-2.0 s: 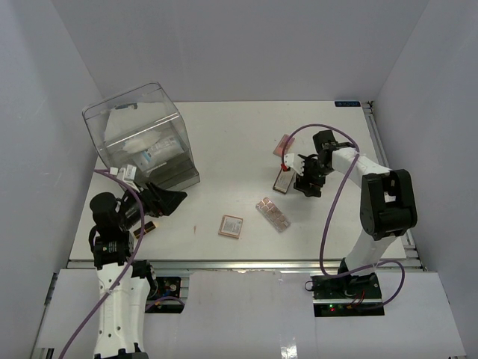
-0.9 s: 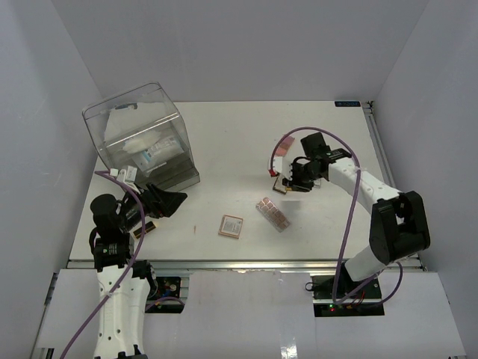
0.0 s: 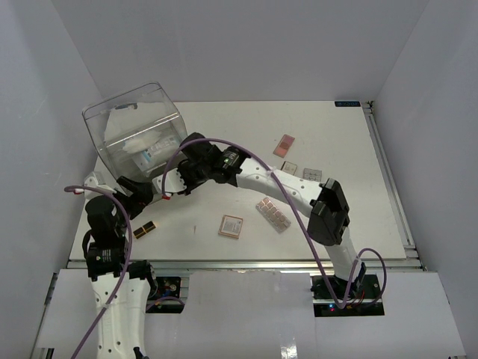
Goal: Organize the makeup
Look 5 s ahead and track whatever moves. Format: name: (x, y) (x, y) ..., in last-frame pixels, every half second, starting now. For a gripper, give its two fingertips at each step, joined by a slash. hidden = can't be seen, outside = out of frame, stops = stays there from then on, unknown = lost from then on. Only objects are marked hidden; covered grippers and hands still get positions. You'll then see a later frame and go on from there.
robot's left gripper: (132, 197)/(149, 183) (114, 208)/(128, 188) (114, 210)/(127, 189) (132, 210)/(146, 189) (150, 232)/(152, 212) (151, 241)/(153, 221) (152, 245)/(154, 224) (149, 240)/(149, 218) (148, 238)/(147, 217) (148, 240)/(147, 223) (150, 234)/(149, 227)
robot's right gripper: (183, 179)/(181, 174) (173, 175)/(170, 168) (174, 186)/(166, 165) (193, 224)/(183, 203) (242, 216)/(237, 190) (255, 206)/(252, 177) (256, 206)/(253, 177) (256, 205)/(253, 177) (258, 202)/(256, 174) (259, 201)/(258, 173) (260, 199)/(260, 171)

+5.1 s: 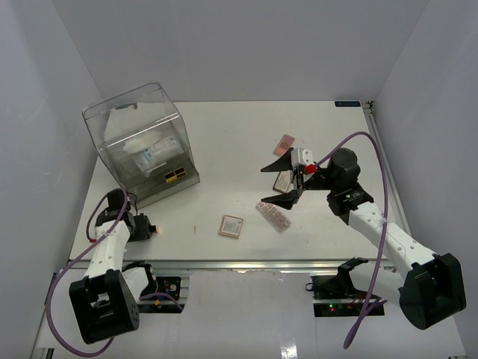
clear makeup organizer with drawers: (141, 144) (141, 144) (141, 144) (141, 144) (141, 144) (140, 144) (147, 141) (161, 135) stops
black and gold lipstick: (175, 175) (175, 175) (175, 175) (175, 175) (175, 175) (174, 175) (180, 171) (196, 160) (196, 160) (196, 160) hidden
black and gold lipstick: (146, 230) (145, 212) (144, 193) (145, 185) (147, 186) (150, 188) (158, 187) (180, 181) (180, 181) (180, 181) hidden
robot's left gripper: (150, 233)/(149, 227) (145, 225)/(143, 218) (144, 193)/(143, 186) (149, 186)/(147, 179) (150, 190)/(149, 182) (151, 189)/(149, 180) (166, 181)/(166, 181) (167, 174)/(167, 174) (155, 166)/(155, 166) (191, 149)/(191, 149) (231, 170)/(233, 171)
robot's right gripper: (261, 198)/(260, 171) (262, 198)/(262, 170) (262, 198)/(262, 170) (263, 197)/(263, 169) (263, 196)/(264, 168) (264, 195)/(265, 168) (266, 194)/(267, 167) (267, 193)/(268, 166) (267, 192)/(269, 165) (271, 188)/(273, 162) (274, 186)/(277, 160)

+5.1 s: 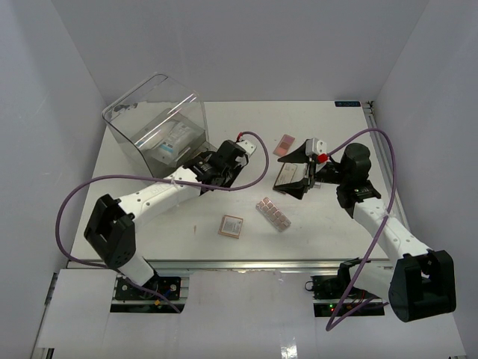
robot's left gripper: (223, 177)/(226, 178) (199, 177)/(205, 181) (177, 175)/(192, 182) (180, 175)/(194, 181) (197, 185)/(202, 186) (190, 179)/(195, 181) (190, 172)/(194, 175) (189, 167)/(192, 170) (185, 168)/(189, 170) (186, 169)/(186, 169) (195, 175)/(195, 176)

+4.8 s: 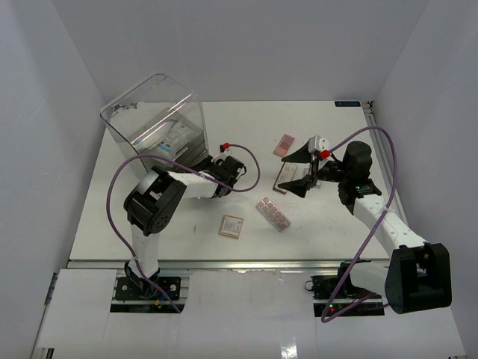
robot's left gripper: (187, 171)/(188, 171) (201, 182)/(202, 183) (202, 184)/(212, 188) (210, 201)/(234, 208) (217, 221)/(239, 226) (219, 225)/(242, 229) (221, 224)/(242, 227) (223, 222)/(243, 225) (214, 220)/(234, 223) (197, 179)/(217, 176) (189, 168)/(206, 169)
robot's right gripper: (277, 184)/(281, 160) (278, 184)/(282, 159) (282, 181)/(286, 157) (287, 180)/(293, 158) stops

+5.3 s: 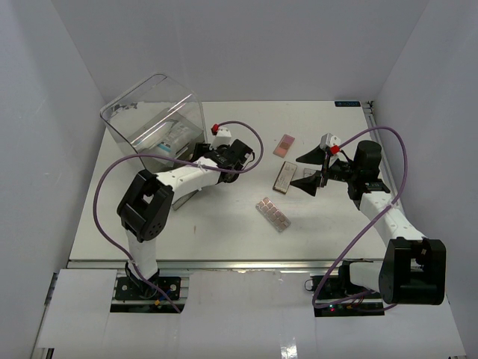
square peach compact: hidden hidden (201, 162) (198, 163) (197, 164) hidden hidden hidden hidden hidden (200, 178)
robot's left gripper: (190, 162)/(208, 162) (190, 160)/(205, 169) (197, 150)/(210, 163) (194, 153)/(209, 167) (195, 155)/(214, 169) (207, 163)/(217, 167) (193, 179)/(196, 180) (179, 176)/(194, 182) (177, 175)/(197, 184) (200, 166)/(201, 167) (176, 172)/(200, 179)
robot's right gripper: (290, 181)/(296, 160) (290, 182)/(296, 160) (290, 182)/(296, 160) (290, 182)/(295, 161) (290, 182)/(295, 161) (290, 182)/(296, 162) (290, 183)/(296, 162) (290, 183)/(297, 162) (290, 183)/(297, 162) (290, 173)/(299, 156) (270, 210)/(279, 192)

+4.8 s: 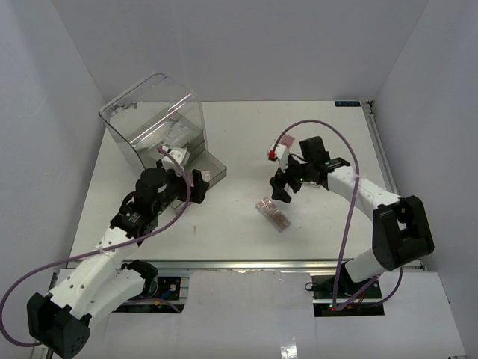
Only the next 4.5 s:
long clear eyeshadow palette: (273, 215) (273, 215) (273, 215) (274, 213) (265, 206) hidden hidden hidden (191, 181) (192, 180)
robot's left gripper: (185, 175)/(208, 183) (170, 169)/(195, 174) (169, 169)/(194, 174) (168, 169)/(194, 173) (165, 168)/(190, 172) (134, 169)/(161, 167) (130, 171)/(157, 167) (132, 170)/(159, 167) (147, 168)/(174, 169) (148, 168)/(175, 170)
robot's right gripper: (272, 197)/(281, 178) (268, 213)/(281, 197) (266, 221)/(281, 206) (268, 221)/(279, 208) (261, 214)/(267, 201) (212, 180)/(207, 165) (198, 189)/(186, 173) (211, 181)/(202, 159) (281, 175)/(297, 165) (281, 170)/(302, 171)

